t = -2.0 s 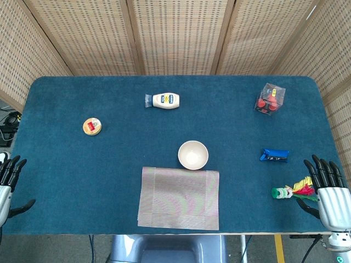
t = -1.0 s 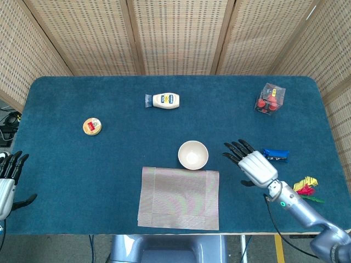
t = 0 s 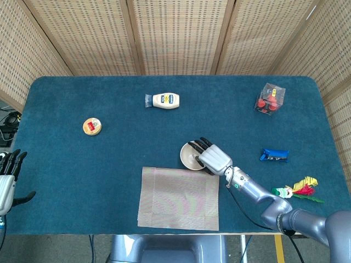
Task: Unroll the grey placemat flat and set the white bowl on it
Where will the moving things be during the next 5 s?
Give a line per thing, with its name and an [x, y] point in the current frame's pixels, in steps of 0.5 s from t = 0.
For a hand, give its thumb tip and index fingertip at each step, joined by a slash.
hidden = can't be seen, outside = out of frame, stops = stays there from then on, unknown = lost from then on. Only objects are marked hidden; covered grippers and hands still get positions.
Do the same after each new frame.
white bowl: [195, 156] [221, 130] [256, 124] [275, 131] [276, 134] stops
left robot hand: [35, 192]/[26, 152] [35, 193]/[27, 153] [36, 194]/[28, 154] [36, 194]/[27, 154] [39, 195]/[32, 156] [57, 200]/[58, 163] [92, 209]/[105, 183] [123, 220]/[139, 205] [133, 224]/[150, 211] [138, 223]/[156, 212] [141, 223]/[160, 213]
right robot hand: [203, 168]/[197, 159] [228, 146]/[225, 139] [261, 141]/[260, 134] [276, 150]/[275, 128] [281, 160]/[281, 124] [291, 180]/[297, 143] [294, 194]/[297, 156] [293, 195]/[296, 157] [293, 194]/[297, 156] [295, 193]/[299, 155] [296, 193]/[301, 155]

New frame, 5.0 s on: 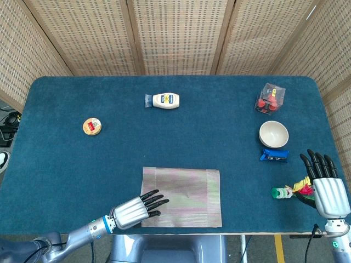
grey placemat: [181, 198] [182, 197] [182, 197] [182, 197] [182, 196] [183, 196] [184, 195] [180, 193] [173, 167] [159, 164] [159, 164]
left robot hand: [141, 223]/[160, 213] [146, 222]/[162, 212] [148, 222]/[160, 215] [148, 221]/[157, 216] [151, 220]/[156, 215] [153, 217]/[158, 212] [157, 207]/[162, 200] [158, 169]/[162, 163] [122, 133]/[123, 125] [100, 138]/[96, 111] [75, 148]/[64, 110]
right robot hand: [296, 193]/[301, 155] [296, 193]/[301, 155] [296, 193]/[301, 155] [296, 193]/[301, 155] [296, 193]/[301, 155] [295, 193]/[301, 155] [294, 193]/[300, 155] [294, 193]/[298, 156] [292, 195]/[296, 157] [292, 195]/[295, 158] [270, 196]/[262, 163]

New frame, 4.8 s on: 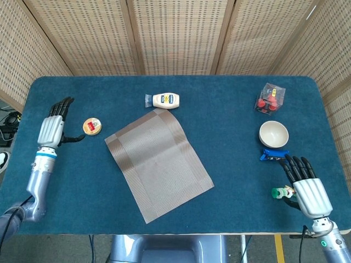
grey placemat: [159, 164] [159, 164] [159, 164] [159, 164] [157, 163] [155, 162] [154, 162] [164, 170] [178, 173] [185, 169] [185, 168]
left robot hand: [84, 136]/[73, 99] [61, 166]/[50, 126] [46, 182]/[36, 142] [42, 185]/[32, 144] [42, 185]/[32, 144] [44, 186]/[34, 145] [45, 187]/[37, 146] [47, 187]/[39, 146] [48, 187]/[41, 146] [48, 186]/[42, 145] [50, 185]/[44, 144]
right robot hand: [284, 197]/[280, 161] [250, 195]/[235, 166] [226, 194]/[206, 170] [215, 192]/[193, 170] [209, 188]/[187, 169] [203, 185]/[190, 173] [200, 185]/[193, 178] [214, 189]/[209, 184] [231, 174]/[226, 170] [226, 155]/[221, 150] [216, 148]/[200, 137]

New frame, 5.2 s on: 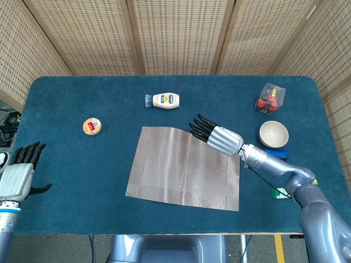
left robot hand: [51, 185]/[46, 144] [70, 179]/[74, 144] [106, 175]/[123, 154] [123, 174]/[141, 157] [129, 173]/[147, 159] [134, 173]/[151, 160] [136, 173]/[151, 161] [137, 174]/[150, 164] [140, 173]/[149, 167] stops
right robot hand: [213, 147]/[190, 131] [250, 161]/[228, 131] [279, 185]/[282, 147] [283, 190]/[289, 153] [283, 190]/[288, 153] [281, 192]/[287, 154] stops

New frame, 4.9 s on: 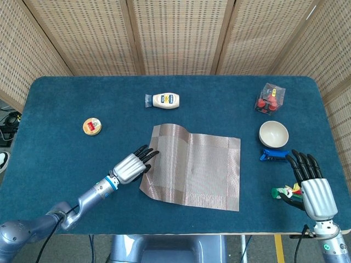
white bowl: [274, 134] [274, 134] [274, 134] [274, 134] [274, 134] [274, 134] [274, 134] [274, 134] [274, 134] [273, 134] [263, 130]
grey placemat: [191, 167] [188, 168] [181, 171] [170, 174] [162, 176] stops
left robot hand: [144, 173]/[150, 167] [138, 173]/[143, 167] [127, 177]/[132, 172] [116, 187]/[121, 182] [108, 187]/[112, 182] [100, 196]/[117, 176] [85, 183]/[95, 148] [59, 177]/[55, 138] stops
right robot hand: [280, 193]/[286, 156] [279, 194]/[286, 156] [279, 194]/[286, 156] [280, 195]/[286, 157] [279, 196]/[286, 158] [280, 196]/[286, 158] [284, 192]/[290, 154] [284, 173]/[281, 139] [281, 154]/[279, 133] [272, 149]/[271, 138] [267, 147]/[265, 140]

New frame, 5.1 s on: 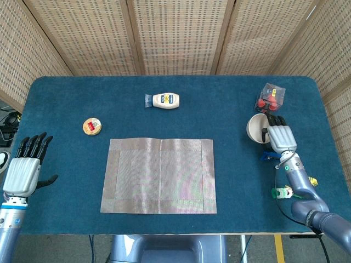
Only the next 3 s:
white bowl: [261, 129] [215, 151] [175, 167] [162, 170] stops
left robot hand: [58, 176]/[53, 136] [58, 176]/[53, 137] [56, 176]/[50, 136] [55, 175]/[49, 135] [55, 176]/[49, 136] [52, 182]/[45, 141] [46, 190]/[36, 151]
right robot hand: [266, 146]/[264, 140] [226, 166]/[223, 162] [184, 172]/[178, 166] [169, 176]/[160, 168] [184, 177]/[162, 158] [244, 167]/[222, 134] [285, 171]/[282, 133]

